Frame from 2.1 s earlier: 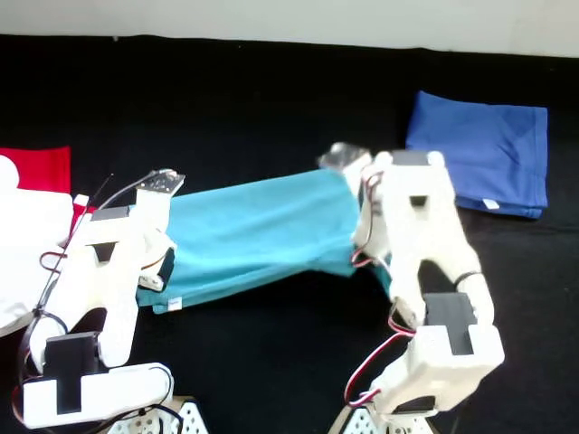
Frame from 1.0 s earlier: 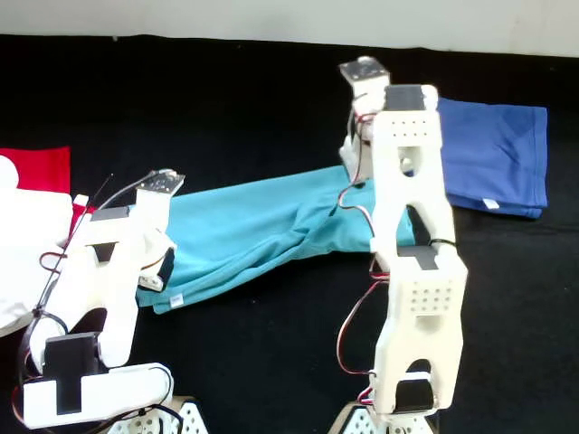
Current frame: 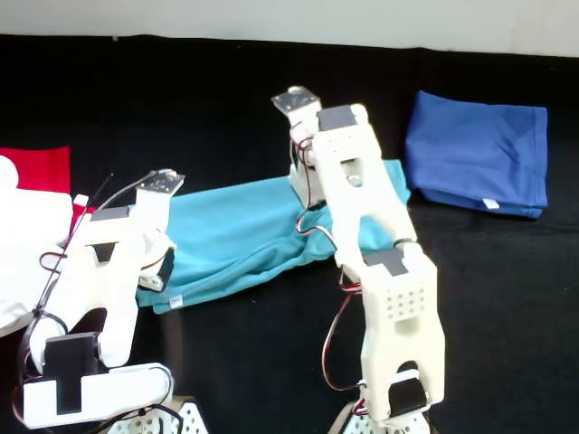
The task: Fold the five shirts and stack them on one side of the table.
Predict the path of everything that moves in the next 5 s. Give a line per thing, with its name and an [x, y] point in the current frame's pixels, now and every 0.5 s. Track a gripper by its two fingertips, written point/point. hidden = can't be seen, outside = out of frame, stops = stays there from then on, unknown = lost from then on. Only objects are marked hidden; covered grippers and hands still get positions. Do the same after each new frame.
turquoise shirt: [268, 231] [268, 231] [268, 231] [268, 231] [256, 229] [252, 226] [274, 223] [297, 220] [312, 218] [316, 218] [317, 217]
left gripper: [163, 286]/[140, 282] [148, 268]/[121, 266] [155, 269]/[123, 269] [160, 270]/[136, 265] [131, 251]/[121, 248] [142, 231]/[136, 229] [220, 218]/[213, 215] [302, 216]/[295, 212] [354, 216]/[346, 209] [360, 216]/[349, 204] [342, 202]/[328, 186]
right gripper: [316, 211]/[336, 203] [332, 192]/[351, 185] [342, 189]/[363, 182] [367, 205]/[388, 199] [411, 261]/[432, 261] [417, 310]/[436, 313] [424, 324]/[442, 328] stops

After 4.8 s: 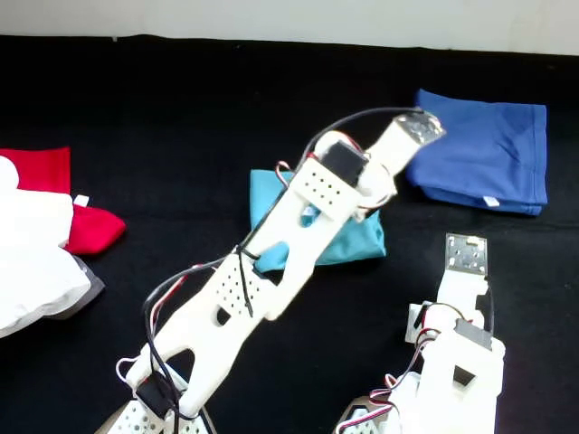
left gripper: [364, 217]/[351, 201] [309, 179]/[294, 165] [312, 229]/[299, 216] [354, 220]/[338, 205] [330, 218]/[316, 204] [369, 241]/[355, 224] [330, 218]/[316, 204] [367, 243]/[353, 227] [369, 239]/[354, 223] [368, 227]/[353, 212] [353, 191]/[338, 177]
right gripper: [425, 324]/[443, 328] [425, 324]/[443, 328] [425, 324]/[443, 328] [425, 324]/[443, 328] [425, 324]/[443, 328] [435, 327]/[453, 333] [438, 332]/[456, 337] stops

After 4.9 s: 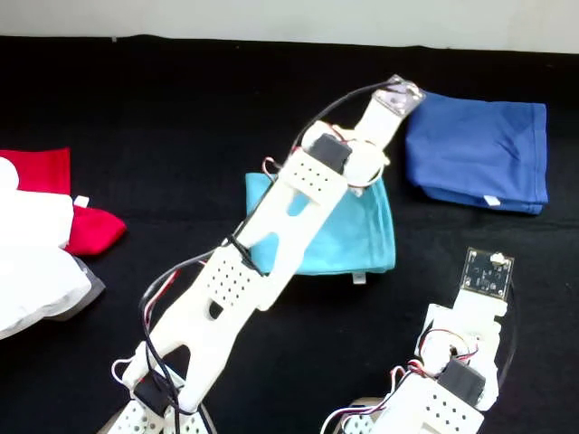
left gripper: [357, 192]/[343, 177] [335, 189]/[320, 176] [313, 186]/[296, 175] [281, 182]/[264, 173] [250, 177]/[232, 171] [203, 158]/[183, 155] [168, 215]/[148, 213] [147, 282]/[127, 282] [156, 306]/[136, 306] stops
right gripper: [439, 332]/[457, 337] [438, 332]/[456, 337] [437, 331]/[455, 336] [436, 331]/[454, 335] [436, 331]/[454, 335] [436, 331]/[454, 335] [436, 331]/[454, 335] [435, 329]/[453, 333] [425, 308]/[447, 310] [398, 251]/[427, 251] [371, 223]/[399, 218]

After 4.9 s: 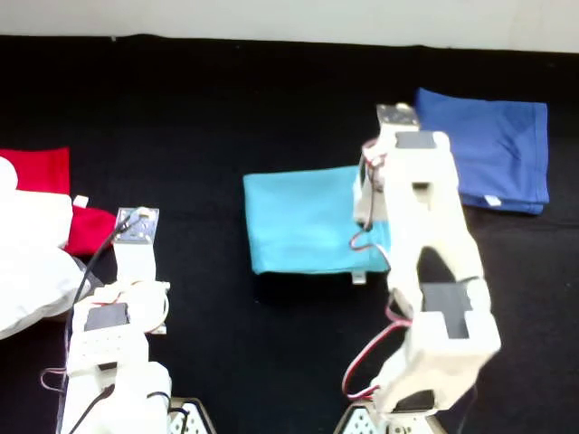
turquoise shirt: [318, 221] [319, 220] [320, 219] [349, 193] [415, 146] [452, 137] [461, 144] [477, 148] [481, 148] stops
right gripper: [371, 224]/[400, 219] [373, 220]/[394, 217] [376, 217]/[389, 215] [402, 178]/[410, 178] [462, 120]/[470, 122] [499, 123]/[508, 126] [509, 138]/[517, 141] [520, 149]/[529, 152] [524, 139]/[540, 143] [527, 123]/[550, 129] [535, 127]/[558, 134]

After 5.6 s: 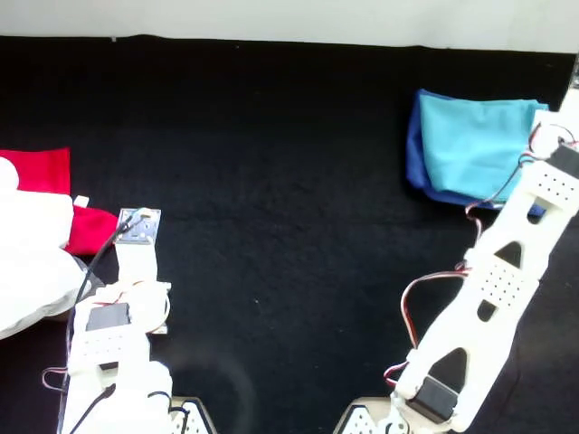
white shirt with black print: [27, 251] [27, 251] [27, 251] [27, 251] [27, 251] [27, 251] [27, 251] [27, 251] [26, 244] [64, 219] [155, 217]
left gripper: [156, 307]/[136, 307] [156, 307]/[136, 307] [156, 307]/[136, 307] [156, 307]/[136, 307] [156, 307]/[136, 307] [134, 298]/[113, 301] [57, 283]/[30, 294] [39, 294]/[17, 299] [37, 272]/[27, 274] [66, 226]/[58, 228] [143, 205]/[134, 205]
right gripper: [545, 132]/[568, 139] [498, 144]/[524, 148] [452, 157]/[480, 157] [407, 190]/[436, 188] [380, 290]/[402, 287] [382, 312]/[402, 309] stops

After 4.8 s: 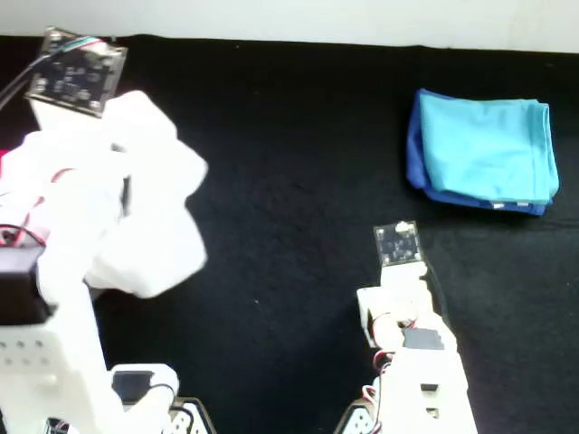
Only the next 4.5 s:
white shirt with black print: [122, 197] [205, 246] [208, 267] [202, 269] [202, 269] [202, 269] [203, 265] [222, 231] [244, 190] [256, 214]
left gripper: [126, 194]/[118, 194] [168, 221]/[160, 221] [133, 259]/[126, 260] [116, 269]/[109, 271] [116, 269]/[108, 271] [116, 268]/[109, 270] [116, 268]/[109, 269] [127, 213]/[119, 214] [141, 164]/[133, 164] [168, 219]/[160, 216]
right gripper: [382, 314]/[402, 311] [382, 314]/[402, 311] [382, 303]/[404, 299] [350, 258]/[378, 249] [293, 239]/[319, 222] [277, 228]/[289, 219] [279, 199]/[287, 194] [330, 143]/[338, 139] [382, 123]/[391, 121] [389, 181]/[398, 179]

